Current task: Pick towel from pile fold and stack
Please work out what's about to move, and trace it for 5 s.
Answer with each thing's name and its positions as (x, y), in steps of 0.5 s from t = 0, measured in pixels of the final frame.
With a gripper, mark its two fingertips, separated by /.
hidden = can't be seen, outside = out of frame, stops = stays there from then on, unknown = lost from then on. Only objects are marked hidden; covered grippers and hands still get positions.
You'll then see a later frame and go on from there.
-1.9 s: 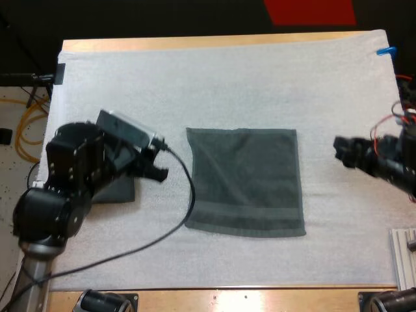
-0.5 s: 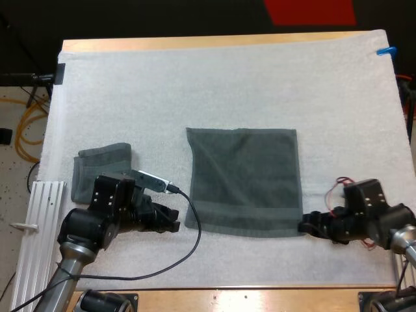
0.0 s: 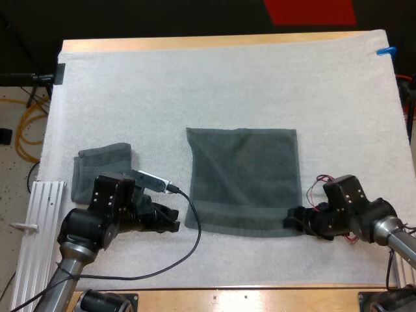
dark gray towel: (245, 181) (245, 181) (245, 181) (245, 181) (244, 179) (242, 172) (239, 166) (239, 165) (239, 165) (240, 163) (240, 161)
robot's left gripper: (162, 206)/(180, 209) (168, 203)/(185, 207) (183, 206)/(199, 207) (193, 217)/(207, 215) (200, 228)/(200, 227) (198, 225)/(198, 224) (192, 170)/(193, 170) (196, 172)/(197, 172) (192, 169)/(202, 165) (192, 135)/(202, 132) (173, 128)/(182, 126)
robot's right gripper: (287, 226)/(308, 226) (296, 227)/(297, 227) (296, 227)/(297, 227) (296, 227)/(297, 227) (297, 229)/(298, 229) (297, 214)/(298, 214) (288, 174)/(289, 174) (288, 163)/(289, 163) (275, 152)/(294, 156) (271, 130)/(295, 131) (270, 111)/(297, 102)

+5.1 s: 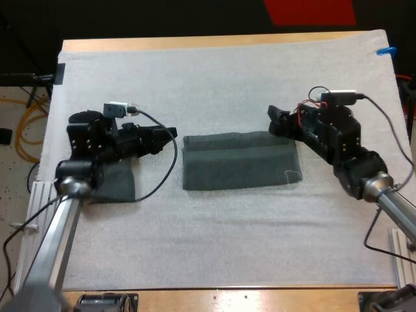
dark gray towel: (240, 161) (240, 161) (240, 161) (240, 161) (240, 161) (271, 161) (285, 161) (277, 161) (274, 161) stops
robot's left gripper: (168, 127)/(179, 126) (141, 155)/(165, 159) (134, 161)/(160, 164) (134, 161)/(160, 164) (136, 162)/(161, 165) (136, 162)/(162, 165) (136, 163)/(162, 166) (138, 163)/(163, 166) (167, 163)/(192, 169) (217, 156)/(238, 150) (243, 167)/(264, 158)
robot's right gripper: (275, 112)/(303, 102) (304, 148)/(336, 139) (316, 144)/(343, 142) (288, 153)/(310, 150) (280, 160)/(290, 158) (340, 148)/(341, 147) (288, 156)/(289, 156) (260, 162)/(264, 161) (238, 164)/(267, 152) (273, 170)/(309, 148) (303, 196)/(343, 172)

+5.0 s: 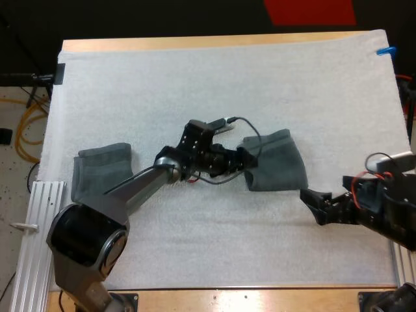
dark gray towel: (273, 162) (274, 162) (280, 162) (227, 159) (143, 162) (106, 163) (101, 166) stops
robot's left gripper: (243, 167)/(264, 158) (257, 172)/(281, 162) (276, 172)/(279, 171) (214, 148)/(215, 148) (122, 149)/(124, 149) (92, 152)/(94, 152) (66, 158)/(82, 158) (67, 137)/(84, 136) (104, 117)/(123, 119) (100, 150)/(119, 153) (74, 191)/(94, 191)
robot's right gripper: (303, 196)/(343, 172) (310, 196)/(352, 173) (310, 196)/(352, 173) (309, 194)/(351, 170) (304, 190)/(345, 167) (291, 192)/(327, 164) (287, 195)/(319, 164) (286, 196)/(318, 165) (289, 175)/(326, 153) (379, 155)/outside (391, 190)/outside

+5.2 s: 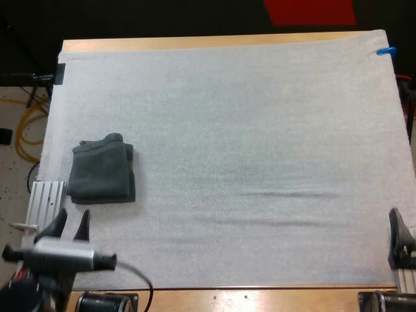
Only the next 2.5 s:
robot's left gripper: (62, 216)/(84, 217) (70, 266)/(89, 266) (73, 229)/(93, 229) (87, 219)/(105, 219) stops
robot's right gripper: (393, 216)/outside (388, 232)/outside (382, 221)/outside (370, 222)/outside stops

